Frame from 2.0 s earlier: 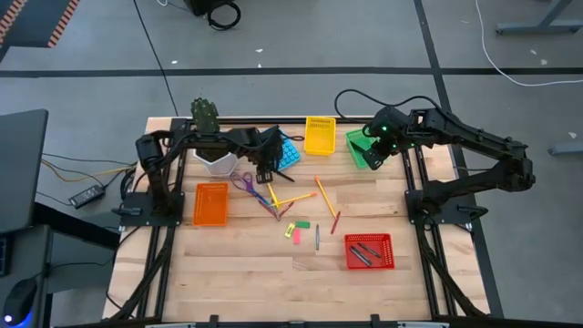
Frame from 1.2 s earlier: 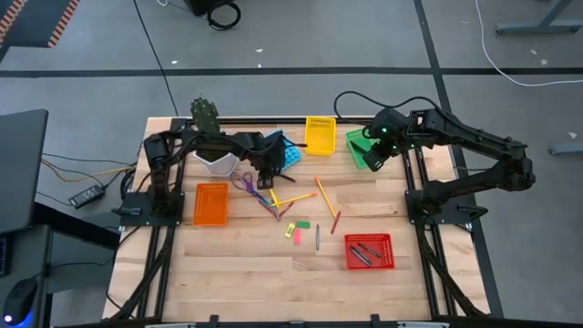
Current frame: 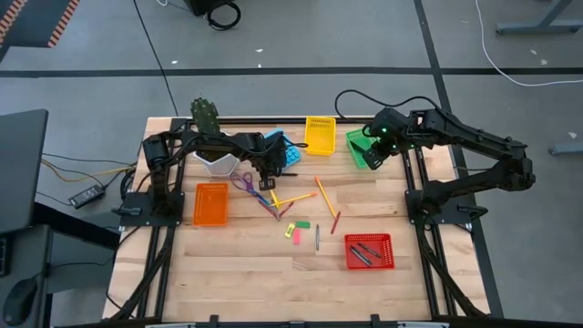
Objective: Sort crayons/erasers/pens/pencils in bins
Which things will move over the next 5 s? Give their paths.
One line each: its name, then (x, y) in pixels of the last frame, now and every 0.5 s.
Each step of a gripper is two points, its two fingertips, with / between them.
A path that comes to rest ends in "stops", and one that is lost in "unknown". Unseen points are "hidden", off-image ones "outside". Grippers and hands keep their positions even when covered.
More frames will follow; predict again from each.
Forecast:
black pencil: (276, 173) (276, 173) (276, 172) (275, 172) (275, 172) (275, 171) (275, 171) (276, 169) (294, 171) (326, 125) (347, 101)
robot's left gripper: (273, 174)/(273, 175) (275, 173)/(275, 173) (274, 170)/(274, 172) (272, 165)/(271, 173) (264, 166)/(264, 173) (265, 168)/(265, 174) (266, 171)/(266, 175) (266, 174)/(266, 176) (283, 172)/(283, 174) (319, 134)/(319, 135) (339, 123)/(339, 123)
robot's right gripper: (371, 151)/(376, 148) (371, 151)/(376, 147) (372, 149)/(376, 145) (372, 149)/(376, 145) (370, 146)/(374, 142) (370, 146)/(374, 142) (370, 146)/(374, 142) (371, 143)/(376, 139) (371, 143)/(376, 139) (367, 126)/(371, 125) (345, 111)/(348, 110)

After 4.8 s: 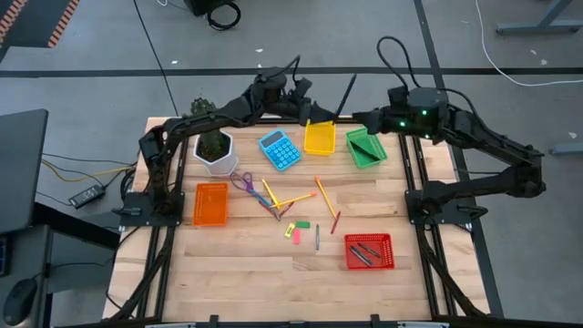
black pencil: (345, 97) (350, 107) (347, 107) (344, 107) (341, 108) (342, 115) (342, 114) (345, 114) (351, 126) (358, 139) (363, 149)
robot's left gripper: (336, 118)/(336, 118) (341, 126)/(341, 126) (341, 126)/(341, 126) (341, 126)/(341, 127) (341, 129)/(341, 129) (340, 133)/(340, 133) (341, 135)/(341, 135) (339, 133)/(339, 134) (330, 133)/(329, 134) (325, 129)/(324, 132) (317, 132)/(316, 134)
robot's right gripper: (352, 114)/(356, 114) (343, 112)/(347, 111) (344, 114)/(344, 114) (343, 117)/(343, 117) (341, 119)/(344, 118) (334, 128)/(336, 127) (336, 128)/(337, 127) (338, 123)/(339, 123) (362, 138)/(364, 137) (366, 154)/(367, 152) (370, 154)/(372, 152)

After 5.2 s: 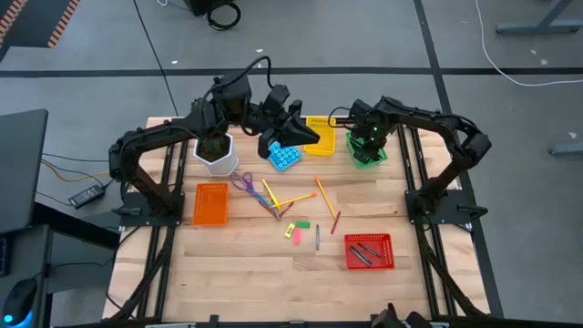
robot's left gripper: (318, 137)/(316, 139) (318, 138)/(317, 139) (319, 138)/(318, 139) (319, 137)/(319, 138) (319, 137)/(318, 139) (318, 137)/(318, 138) (317, 139)/(317, 140) (311, 154)/(311, 154) (305, 164)/(305, 165) (303, 169)/(303, 170) (302, 170)/(302, 171)
robot's right gripper: (370, 155)/(371, 153) (370, 153)/(372, 151) (367, 154)/(369, 152) (370, 160)/(373, 157) (371, 159)/(376, 155) (375, 155)/(382, 152) (353, 182)/(361, 181) (334, 207)/(342, 205) (332, 210)/(339, 208) (327, 210)/(335, 209) (318, 214)/(326, 216)

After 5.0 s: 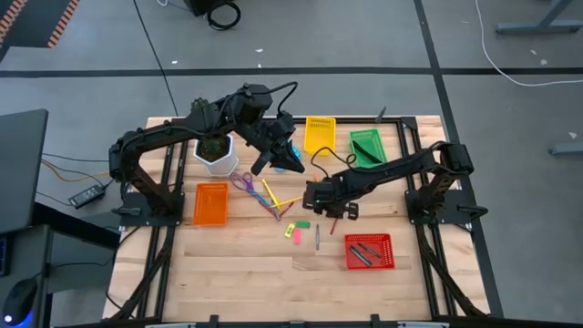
red pen: (335, 222) (335, 222) (335, 222) (335, 222) (334, 222) (334, 222) (334, 220) (347, 222) hidden hidden hidden
robot's left gripper: (302, 170)/(302, 171) (302, 170)/(302, 171) (302, 171)/(301, 171) (301, 172)/(300, 172) (300, 172)/(300, 173) (300, 172)/(300, 173) (299, 173)/(299, 174) (299, 174)/(298, 174) (299, 173)/(299, 173) (304, 165)/(304, 165) (309, 155)/(309, 155)
robot's right gripper: (318, 214)/(326, 216) (335, 219)/(343, 221) (335, 219)/(344, 221) (333, 221)/(341, 223) (335, 220)/(337, 221) (334, 220)/(336, 220) (334, 217)/(336, 218) (347, 227)/(349, 226) (370, 243)/(371, 241) stops

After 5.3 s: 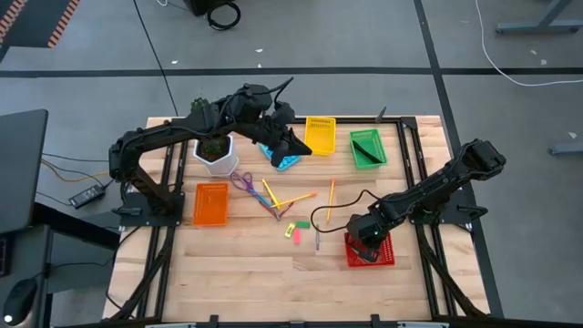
yellow pencil: (293, 200) (293, 200) (293, 200) (293, 200) (293, 200) (293, 200) (294, 200) (295, 202) hidden (332, 144) (329, 142)
robot's left gripper: (310, 153)/(310, 153) (311, 156)/(311, 156) (311, 156)/(311, 156) (295, 152)/(295, 153) (268, 146)/(268, 147) (250, 136)/(250, 137) (248, 134)/(248, 135) (247, 132)/(248, 133) (246, 126)/(246, 128) stops
robot's right gripper: (368, 247)/(368, 245) (367, 249)/(369, 243) (353, 238)/(355, 232) (336, 195)/(334, 189) (316, 195)/(312, 186) (313, 198)/(310, 189) (313, 199)/(311, 193) (312, 198)/(311, 196) (320, 186)/(320, 184) (334, 164)/(335, 164) (336, 153)/(338, 153)

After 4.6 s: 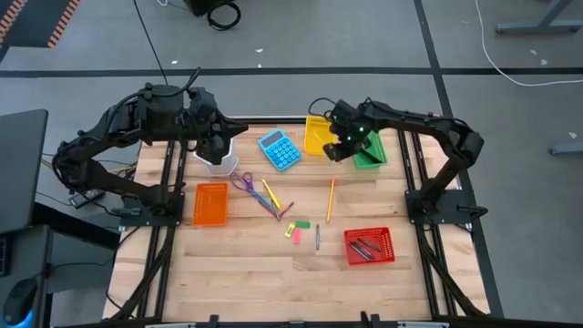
robot's left gripper: (248, 126)/(248, 127) (248, 127)/(248, 128) (248, 127)/(248, 128) (248, 127)/(248, 128) (250, 129)/(250, 130) (256, 146)/(258, 148) (271, 166)/(278, 172) (277, 186)/(276, 194) (275, 184)/(272, 188) (265, 187)/(262, 191) (261, 191)/(258, 194)
robot's right gripper: (336, 161)/(337, 161) (334, 155)/(336, 155) (329, 147)/(330, 147) (331, 152)/(333, 152) (329, 150)/(333, 150) (331, 144)/(334, 143) (343, 136)/(346, 134) (353, 145)/(356, 142) (359, 141)/(362, 137) stops

